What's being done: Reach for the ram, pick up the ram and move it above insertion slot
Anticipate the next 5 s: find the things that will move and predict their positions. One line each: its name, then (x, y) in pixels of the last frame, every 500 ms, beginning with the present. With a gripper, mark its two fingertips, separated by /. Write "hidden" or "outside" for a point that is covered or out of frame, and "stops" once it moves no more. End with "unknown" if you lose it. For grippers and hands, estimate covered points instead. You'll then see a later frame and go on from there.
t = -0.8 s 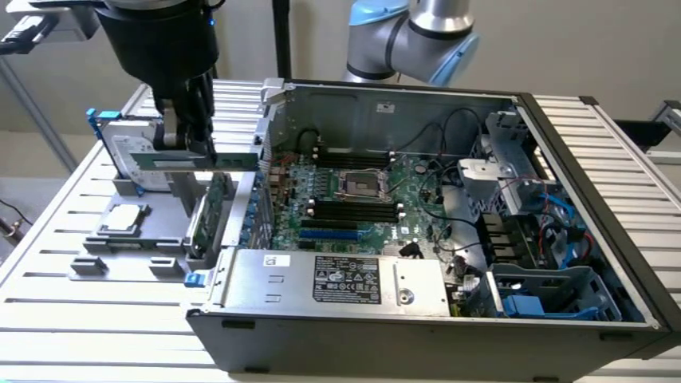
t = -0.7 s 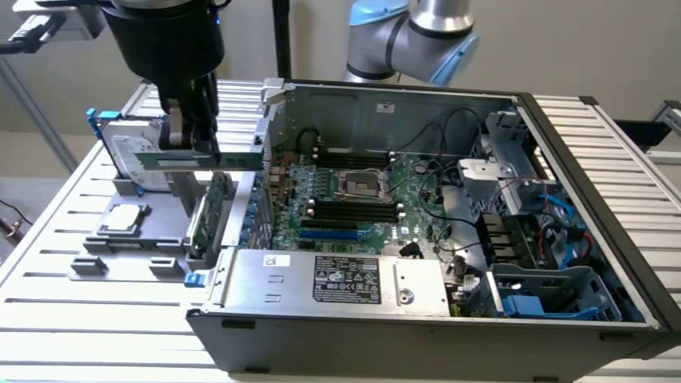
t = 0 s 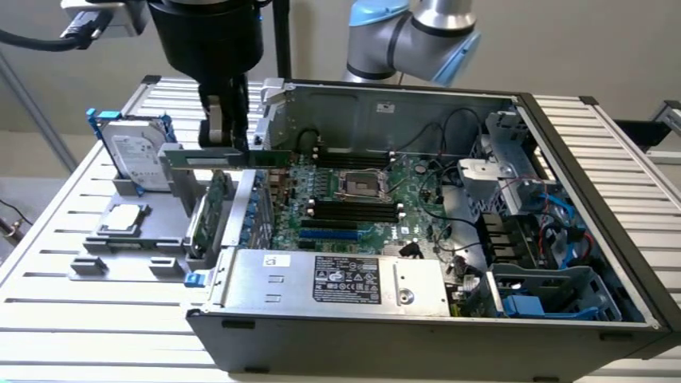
green RAM stick: (228, 160) (250, 160) (271, 160) (293, 160) (313, 159) (330, 157) (343, 153) (350, 148) (356, 143) (360, 137) (361, 133)
gripper: (244, 159)/(243, 162) (265, 159)/(265, 162) (286, 160)/(286, 162) (306, 160)/(306, 163) (327, 160)/(327, 162) (344, 158)/(344, 161) (356, 154)/(356, 157) (364, 149)/(364, 152) (369, 144)/(369, 146) (371, 139)/(372, 141) (372, 134)/(373, 136)

